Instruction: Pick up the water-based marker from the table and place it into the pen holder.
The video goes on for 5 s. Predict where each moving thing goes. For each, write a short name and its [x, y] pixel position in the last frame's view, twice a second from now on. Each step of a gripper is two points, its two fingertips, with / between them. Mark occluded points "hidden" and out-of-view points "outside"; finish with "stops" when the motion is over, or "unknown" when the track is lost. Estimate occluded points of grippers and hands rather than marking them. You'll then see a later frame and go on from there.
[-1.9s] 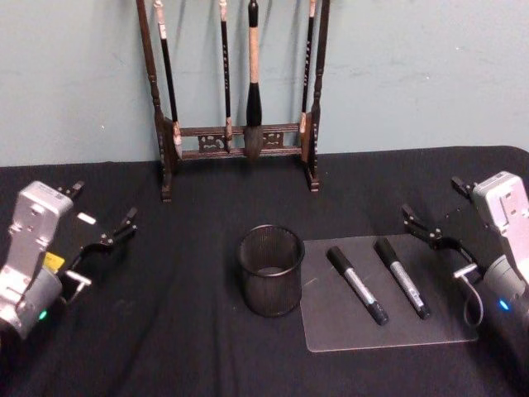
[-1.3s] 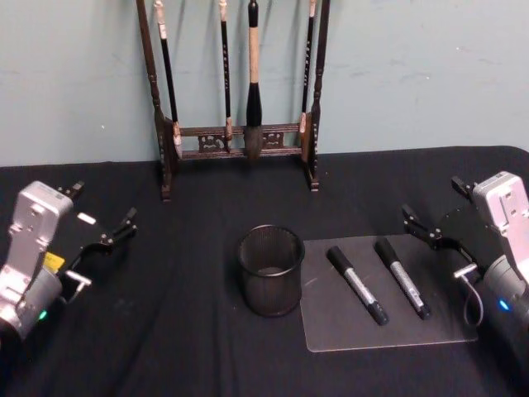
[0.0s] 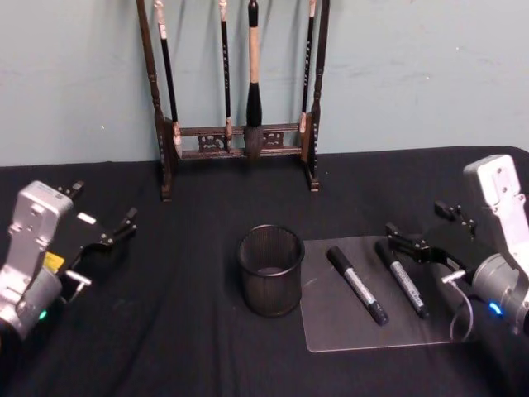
black marker with white label: [403, 278] [403, 278] [403, 278] [403, 278] [403, 278] [403, 278] [403, 278] [398, 263] [392, 238] [385, 213] [347, 186]
robot's right gripper: [393, 230]/[440, 209] [377, 246]/[421, 228] [370, 254]/[413, 237] [369, 255]/[412, 239] [368, 259]/[411, 242] [368, 258]/[411, 241] [374, 255]/[404, 243] [384, 252]/[395, 248] [384, 251]/[395, 247] [368, 205]/[378, 201] [333, 137]/[343, 131]

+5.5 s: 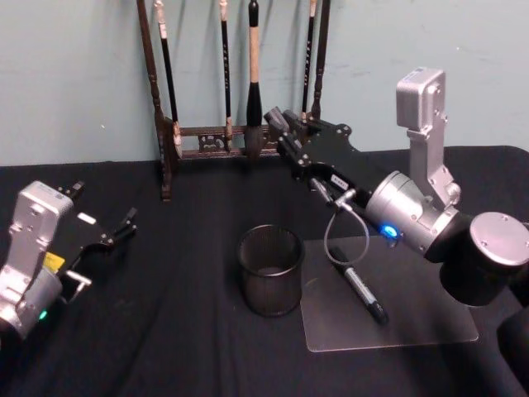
black marker with white label: [302, 159] [281, 183] [260, 207] [259, 213] [259, 214] [266, 252] [262, 254] [257, 256] stops
robot's right gripper: [275, 127]/[286, 120] [246, 151]/[256, 144] [230, 174]/[238, 167] [229, 182]/[238, 175] [229, 183]/[237, 176] [224, 185]/[240, 172] [215, 193]/[249, 165] [215, 194]/[250, 164] [257, 172]/[298, 145] [317, 182]/[362, 159] [332, 222]/[375, 200]

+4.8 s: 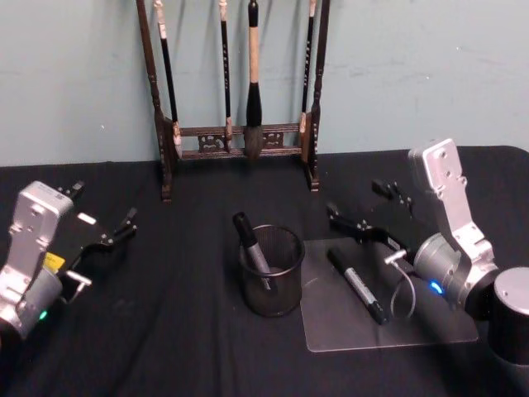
robot's right gripper: [332, 207]/[376, 185] [326, 238]/[370, 217] [320, 254]/[364, 234] [320, 260]/[363, 241] [319, 261]/[362, 243] [318, 261]/[361, 243] [318, 263]/[360, 245] [317, 265]/[359, 247] [317, 264]/[359, 246] [322, 262]/[354, 248] [332, 258]/[345, 253]

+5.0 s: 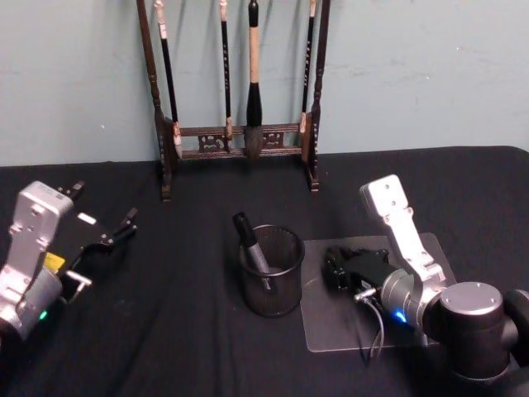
black marker with white label: [356, 285] [356, 284] [354, 246] [343, 204] [303, 186] [270, 196] [259, 204] [262, 224] [266, 243] [266, 254] [261, 256]
robot's right gripper: [332, 258]/[345, 253] [334, 257]/[344, 253] [337, 227]/[348, 223] [318, 156]/[329, 152] [276, 149]/[287, 144] [243, 161]/[253, 156] [231, 170]/[241, 165] [232, 177]/[242, 172] [232, 176]/[242, 171] [220, 181]/[250, 165] [215, 185]/[256, 163]

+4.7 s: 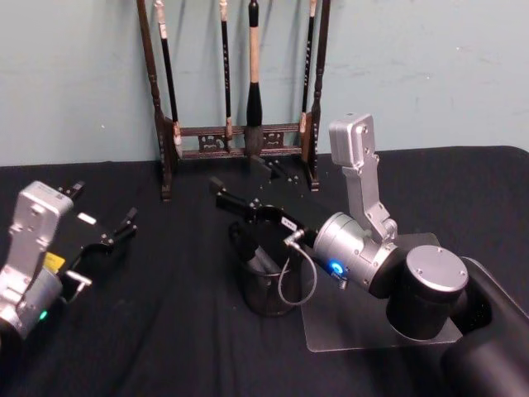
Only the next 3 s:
robot's right gripper: [216, 184]/[254, 163] [219, 184]/[261, 161] [281, 168]/[327, 147] [339, 198]/[386, 182] stops

